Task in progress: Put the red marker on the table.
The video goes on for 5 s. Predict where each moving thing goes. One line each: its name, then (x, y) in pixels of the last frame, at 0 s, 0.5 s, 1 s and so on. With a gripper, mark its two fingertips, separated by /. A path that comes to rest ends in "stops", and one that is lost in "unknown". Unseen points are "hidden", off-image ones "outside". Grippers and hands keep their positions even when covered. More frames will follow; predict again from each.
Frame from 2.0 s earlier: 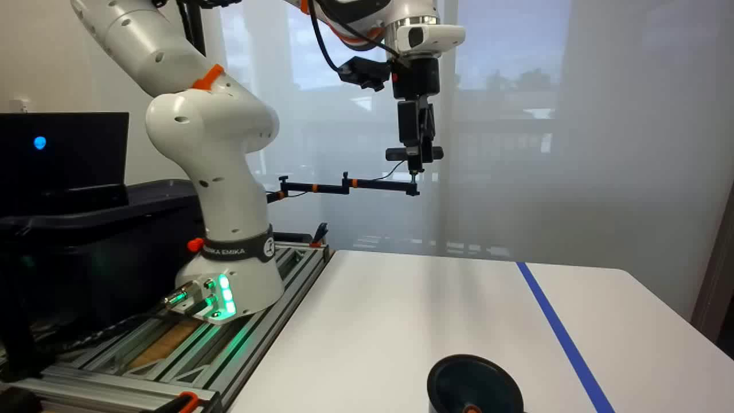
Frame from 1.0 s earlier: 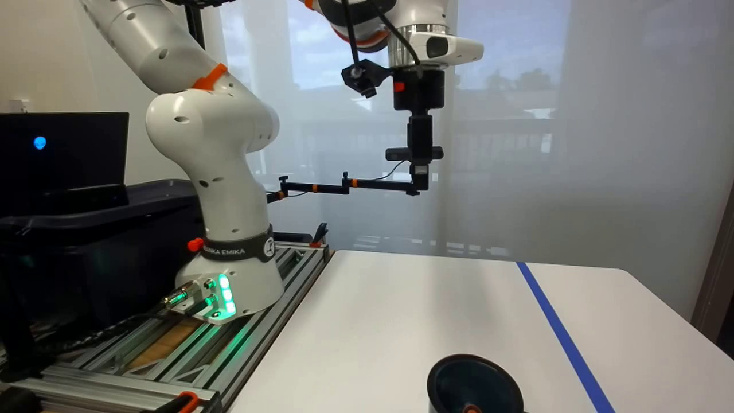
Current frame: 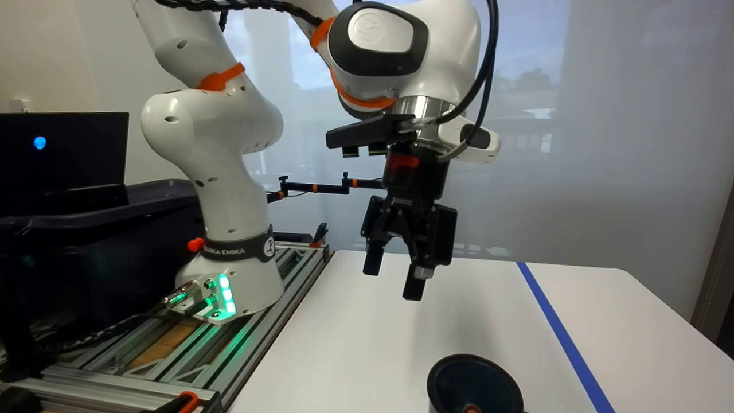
red marker: (473, 410) (473, 410) (473, 410) (473, 410) (473, 410) (473, 410) (473, 410) (473, 410) (473, 410) (473, 410) (481, 388)
gripper: (411, 299)/(372, 276) (439, 299)/(384, 283) (477, 315)/(403, 306) (492, 354)/(412, 339) (529, 365)/(443, 353) (516, 391)/(454, 377) (518, 394)/(467, 382) (496, 401)/(454, 387) outside/(449, 399) outside (491, 401)/(472, 396)

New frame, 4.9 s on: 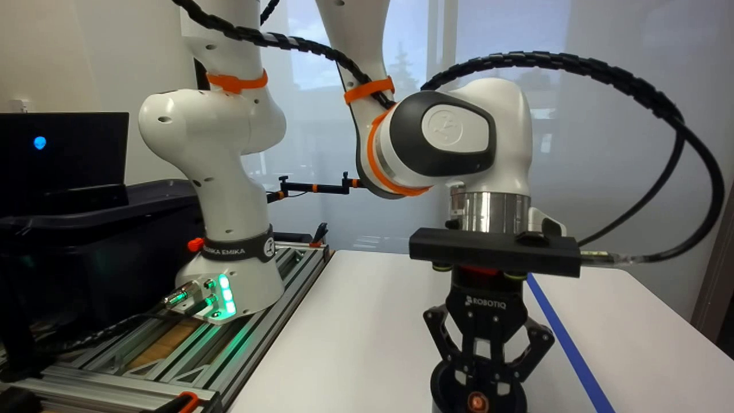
red marker: (478, 406) (492, 340) (545, 290) (550, 321) (554, 352) (559, 375) (564, 391) (569, 407) (601, 410) hidden hidden
gripper: outside/(474, 410) (502, 346)/(482, 345) (558, 294)/(540, 298) (558, 345)/(541, 350) (560, 369)/(543, 375) (571, 369)/(553, 375) (555, 411)/outside outside outside outside outside

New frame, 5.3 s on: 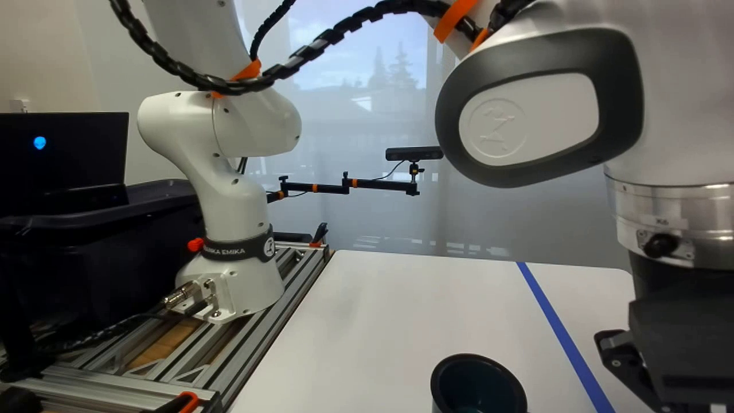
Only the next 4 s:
gripper: outside outside outside outside outside outside outside/(638, 345) (720, 257)/(604, 245) (716, 247)/(603, 239)

